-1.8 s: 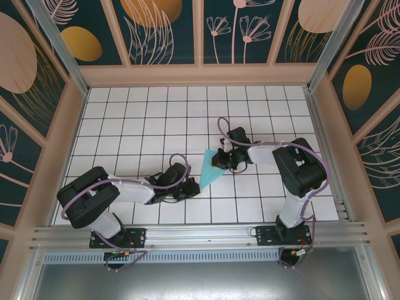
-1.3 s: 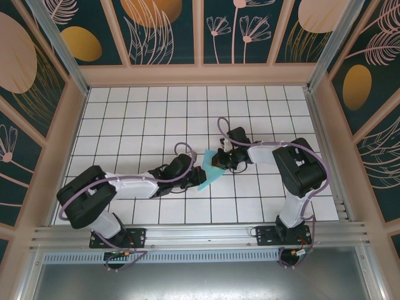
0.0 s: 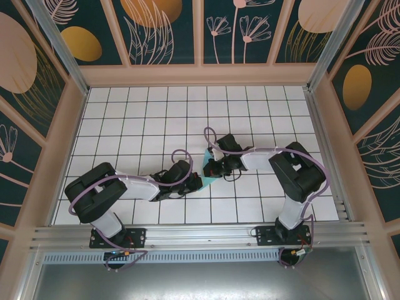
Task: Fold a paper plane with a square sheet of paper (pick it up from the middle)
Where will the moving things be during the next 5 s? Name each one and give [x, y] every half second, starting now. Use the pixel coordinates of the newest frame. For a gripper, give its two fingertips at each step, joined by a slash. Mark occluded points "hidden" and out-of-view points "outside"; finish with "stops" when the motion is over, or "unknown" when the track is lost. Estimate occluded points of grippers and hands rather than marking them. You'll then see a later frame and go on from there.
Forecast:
light blue folded paper: [213, 166] [213, 166] [213, 166] [213, 166] [213, 166] [213, 166] [213, 166] [213, 166] [213, 165] [211, 159] [209, 153]
robot's left gripper: [201, 184]/[201, 184] [201, 184]/[201, 184] [201, 184]/[202, 184] [202, 183]/[203, 183] [193, 159]/[211, 156] [183, 156]/[202, 152] [180, 156]/[200, 151] [179, 157]/[199, 152] [178, 157]/[197, 152] [177, 167]/[193, 160] [186, 161]/[197, 153]
robot's right gripper: [204, 175]/[204, 175] [205, 175]/[205, 175] [215, 162]/[215, 162] [230, 143]/[231, 143] [223, 154]/[228, 158] [215, 159]/[220, 163] [211, 158]/[215, 161] [215, 157]/[221, 161] [210, 159]/[214, 162] [208, 161]/[209, 162] [207, 140]/[207, 140]

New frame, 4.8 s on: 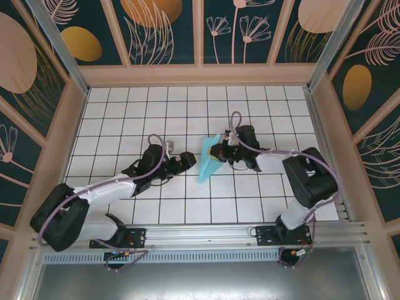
light blue folded paper: [210, 156] [207, 147] [204, 139] [196, 140] [187, 144] [177, 149] [177, 149] [177, 149] [182, 151] [188, 153] [193, 155]
robot's left gripper: [182, 168]/[195, 160] [193, 159]/[201, 150] [199, 150]/[203, 145] [197, 146]/[197, 146] [167, 140]/[168, 140] [171, 150]/[180, 151] [163, 147]/[182, 141] [145, 158]/[162, 147] [148, 159]/[165, 148] [157, 159]/[172, 149] [166, 161]/[179, 150]
robot's right gripper: [208, 153]/[208, 153] [203, 133]/[203, 133] [202, 133]/[202, 134] [207, 133]/[210, 138] [227, 133]/[236, 140] [231, 139]/[241, 146] [206, 150]/[212, 152] [174, 154]/[177, 155] [180, 161]/[183, 160] [192, 162]/[199, 160] [193, 157]/[200, 159]

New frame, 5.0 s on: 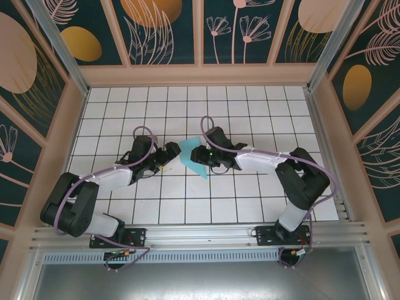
robot's left gripper: [166, 161]/[179, 150] [176, 165]/[185, 156] [183, 164]/[188, 159] [184, 165]/[190, 159] [189, 159]/[192, 156] [191, 159]/[192, 159] [191, 159]/[192, 159] [191, 157]/[192, 156] [189, 159]/[190, 158] stops
robot's right gripper: [193, 157]/[200, 159] [196, 157]/[203, 159] [199, 159]/[205, 161] [200, 158]/[205, 161] [199, 158]/[205, 161] [201, 154]/[211, 154] [193, 169]/[204, 164] [197, 165]/[201, 162] [199, 167]/[204, 164] [194, 165]/[200, 160] [196, 165]/[196, 164]

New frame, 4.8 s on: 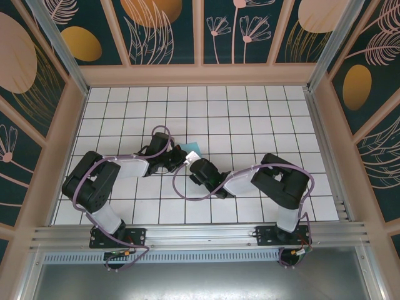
robot's left gripper: [189, 159]/[189, 158] [175, 155]/[182, 148] [174, 160]/[180, 154] [183, 160]/[187, 156] [186, 161]/[188, 158] [186, 163]/[188, 161] [187, 163]/[189, 161] [187, 163]/[189, 161] [187, 163]/[189, 161] [190, 161]/[193, 159] [189, 165]/[191, 163]

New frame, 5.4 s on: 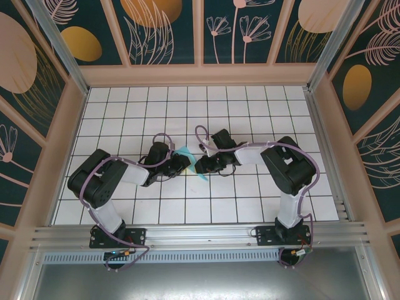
robot's right gripper: [195, 171]/[199, 171] [198, 172]/[198, 172] [197, 172]/[197, 172] [196, 172]/[198, 172] [198, 174]/[200, 174] [200, 176]/[201, 176] [199, 171]/[200, 171] [198, 175]/[198, 175] [199, 175]/[200, 175] [202, 181]/[202, 181] [201, 176]/[201, 176]

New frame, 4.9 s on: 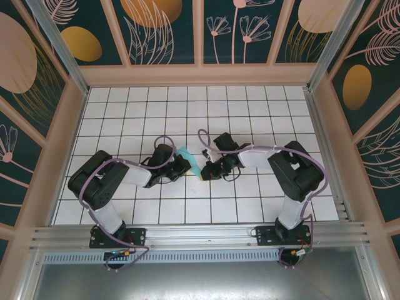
robot's left gripper: [190, 167]/[190, 167] [189, 167]/[190, 167] [189, 167]/[190, 167] [189, 167]/[189, 167] [188, 167]/[189, 167] [187, 167]/[188, 166] [188, 156]/[191, 155] [182, 159]/[184, 158] [176, 159]/[177, 158] [177, 152]/[180, 150] [178, 153]/[181, 151]
robot's right gripper: [202, 179]/[202, 179] [199, 174]/[199, 174] [203, 179]/[203, 179] [202, 174]/[202, 174] [194, 169]/[194, 169] [195, 170]/[195, 170] [195, 170]/[195, 170] [195, 170]/[195, 170] [195, 170]/[195, 170] [190, 161]/[193, 161] [188, 159]/[193, 158]

